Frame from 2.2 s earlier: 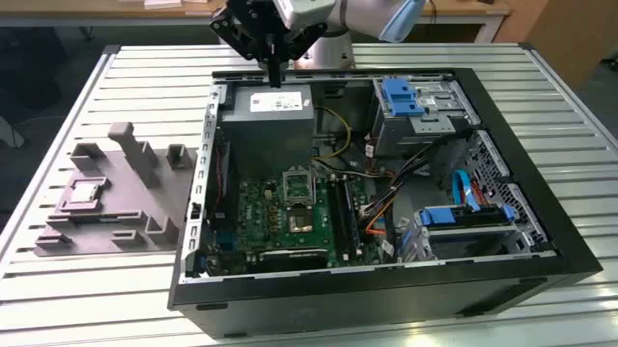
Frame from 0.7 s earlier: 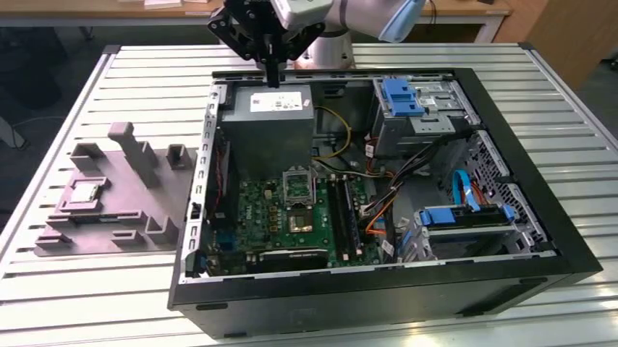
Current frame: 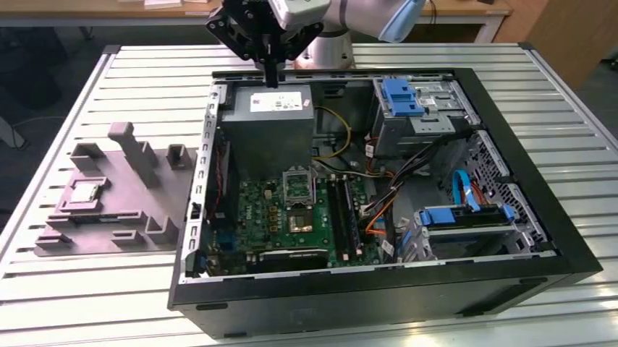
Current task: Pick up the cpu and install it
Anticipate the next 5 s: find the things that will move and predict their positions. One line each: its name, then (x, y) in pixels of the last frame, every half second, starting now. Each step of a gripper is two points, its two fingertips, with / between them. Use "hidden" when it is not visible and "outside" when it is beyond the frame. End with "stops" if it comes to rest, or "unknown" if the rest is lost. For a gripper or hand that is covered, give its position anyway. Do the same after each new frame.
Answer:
gripper: (275, 88)/(274, 88) (273, 88)/(273, 88) (272, 88)/(272, 88) (265, 90)/(265, 90) (262, 91)/(261, 91) (261, 91)/(260, 91) (257, 91)/(256, 91) (254, 92)/(253, 92) stops

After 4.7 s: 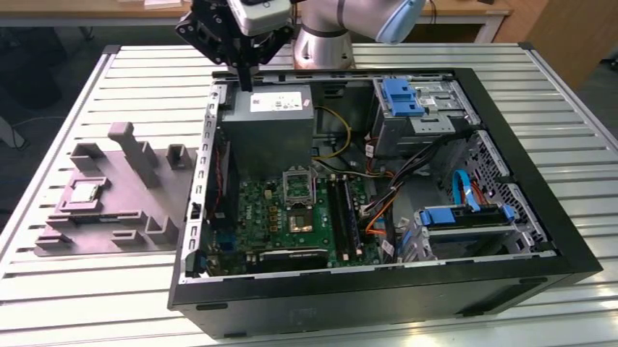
gripper: (250, 92)/(250, 92) (249, 92)/(249, 92) (248, 93)/(247, 93) (247, 93)/(247, 93) (246, 93)/(246, 93) (246, 93)/(245, 93) (245, 93)/(244, 93) (244, 93)/(244, 93) (243, 93)/(243, 93) (242, 94)/(242, 94) (232, 95)/(231, 95)

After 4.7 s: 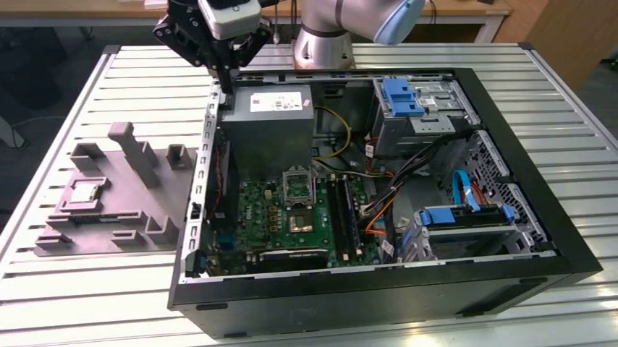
gripper: (234, 95)/(234, 95) (231, 95)/(230, 95) (228, 96)/(228, 96) (227, 96)/(227, 96) (226, 96)/(226, 96) (225, 96)/(225, 96) (222, 97)/(222, 97) (221, 97)/(221, 97) (220, 97)/(219, 97) stops

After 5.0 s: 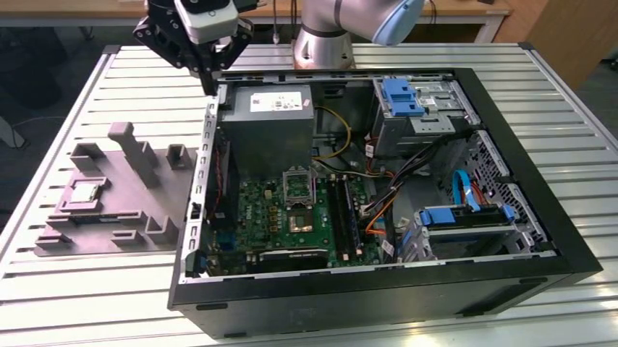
gripper: (215, 97)/(215, 97) (213, 97)/(213, 97) (212, 98)/(212, 98) (211, 98)/(210, 98) (209, 98)/(209, 98) (208, 98)/(207, 98) (204, 100)/(204, 100) (197, 104)/(196, 104) (196, 104)/(196, 104) (193, 104)/(193, 104) (188, 105)/(187, 105)

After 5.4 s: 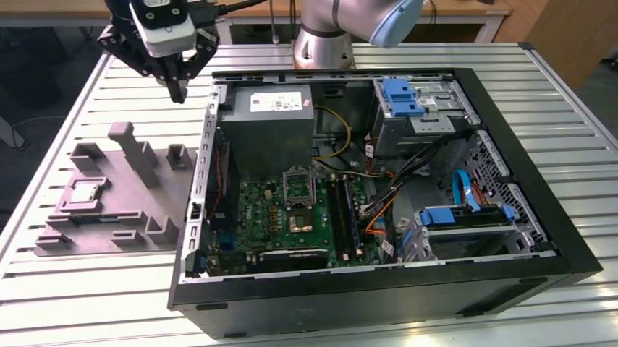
gripper: (184, 105)/(183, 105) (179, 106)/(178, 106) (176, 106)/(176, 106) (176, 106)/(175, 106) (174, 106)/(174, 106) (173, 107)/(172, 107) (172, 107)/(172, 107) stops

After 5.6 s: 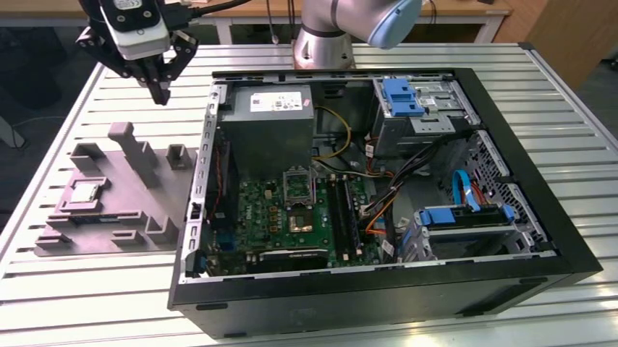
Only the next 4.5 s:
gripper: (167, 107)/(166, 107) (165, 108)/(164, 108) (164, 108)/(164, 108) (163, 108)/(162, 108) (163, 108)/(162, 108) (162, 108)/(162, 108) (159, 109)/(159, 109) (153, 109)/(153, 109) (147, 110)/(147, 110) (140, 110)/(140, 110)

